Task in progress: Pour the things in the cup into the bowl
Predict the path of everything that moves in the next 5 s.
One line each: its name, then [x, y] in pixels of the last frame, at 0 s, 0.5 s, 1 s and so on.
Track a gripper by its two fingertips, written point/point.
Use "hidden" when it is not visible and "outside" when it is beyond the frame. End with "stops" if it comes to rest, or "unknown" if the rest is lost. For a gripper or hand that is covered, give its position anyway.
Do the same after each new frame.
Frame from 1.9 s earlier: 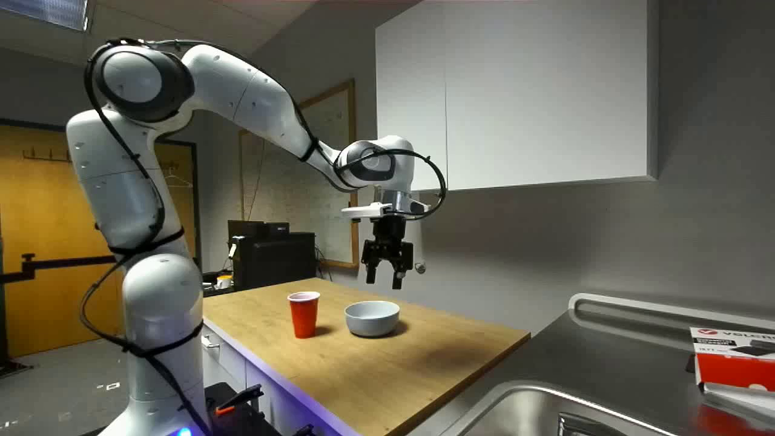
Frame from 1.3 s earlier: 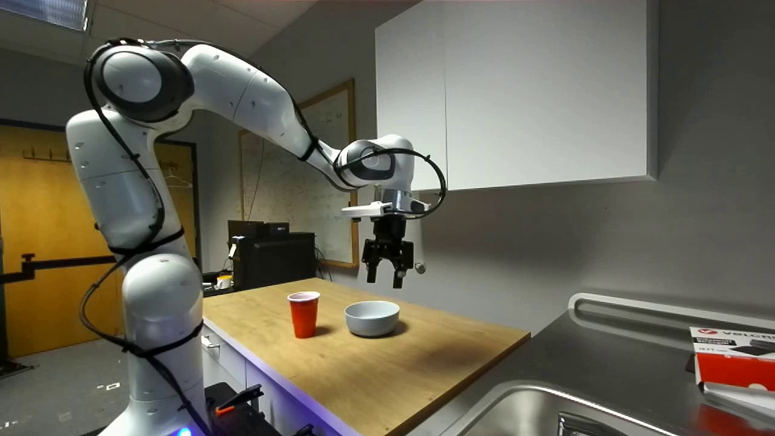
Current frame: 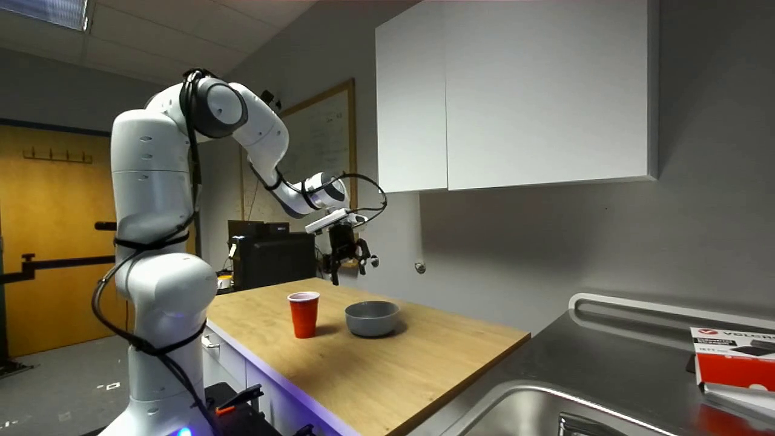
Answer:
gripper: [364, 273]/[339, 283] [347, 266]/[322, 277] [336, 269]/[310, 277] [323, 280]/[294, 283] [317, 285]/[287, 288] [303, 291]/[273, 294] [300, 292]/[271, 295] [312, 297]/[284, 297] [310, 303]/[282, 299] [305, 303]/[288, 300] [306, 300]/[304, 299]

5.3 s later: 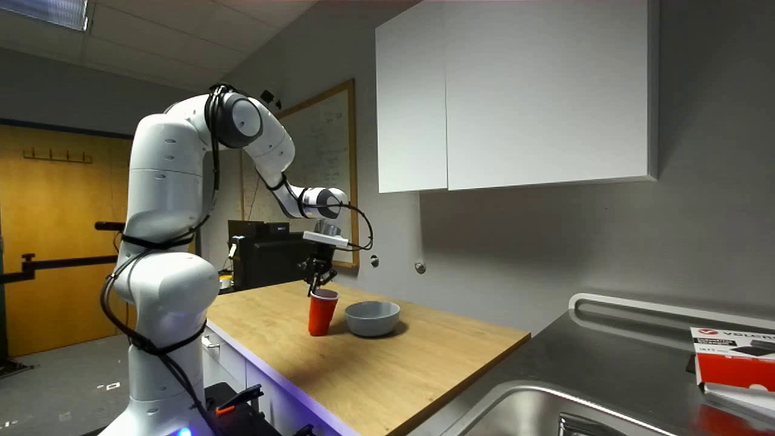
red plastic cup: [322, 311] [335, 312] [338, 300] [341, 286] [357, 269] [360, 271] [364, 273] [370, 275] [365, 277] [350, 287] [340, 284]
gripper: [312, 296]/[311, 296] [327, 297]/[326, 296] [331, 289]/[329, 289] [328, 270]/[327, 270] [355, 256]/[354, 256] [357, 259]/[356, 259] [366, 271]/[365, 270] [374, 270]/[373, 269] [367, 266]/[366, 265] [355, 277]/[354, 276] [348, 275]/[348, 273]

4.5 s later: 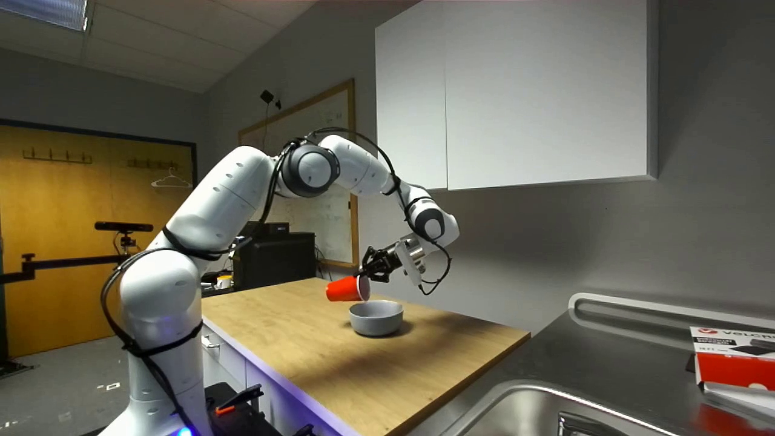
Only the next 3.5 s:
red plastic cup: [349, 288] [340, 284] [339, 279] [340, 273] [339, 263] [340, 260] hidden hidden
gripper: [354, 278]/[354, 277] [348, 274]/[348, 273] [348, 268]/[348, 267] [352, 261]/[351, 259] [351, 251]/[351, 250] [355, 252]/[355, 250] [360, 248]/[360, 247] [362, 248]/[362, 247]

